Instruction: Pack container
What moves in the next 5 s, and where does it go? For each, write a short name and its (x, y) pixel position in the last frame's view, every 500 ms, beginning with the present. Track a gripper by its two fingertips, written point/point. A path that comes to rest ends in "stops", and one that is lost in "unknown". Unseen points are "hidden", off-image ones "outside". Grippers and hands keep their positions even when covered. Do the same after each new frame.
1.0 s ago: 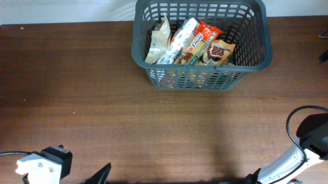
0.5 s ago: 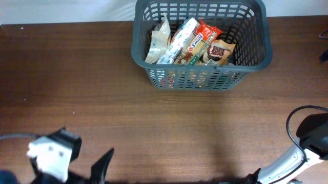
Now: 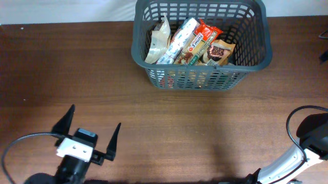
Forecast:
robot's left gripper: (82, 108)/(118, 122) (93, 105)/(125, 116) (91, 106)/(121, 115) (91, 107)/(121, 115) (95, 110)/(123, 119) stops
robot's right gripper: (323, 64)/outside (323, 64)/outside (323, 64)/outside (323, 64)/outside (323, 64)/outside (323, 64)/outside (323, 64)/outside (323, 64)/outside (323, 64)/outside (326, 63)/outside outside

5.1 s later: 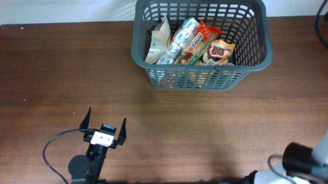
robot's right gripper: outside outside (283, 44)/(316, 55) (248, 88)/(282, 85) (239, 101)/(269, 98) (234, 107)/(263, 104) (232, 111)/(260, 108) stops

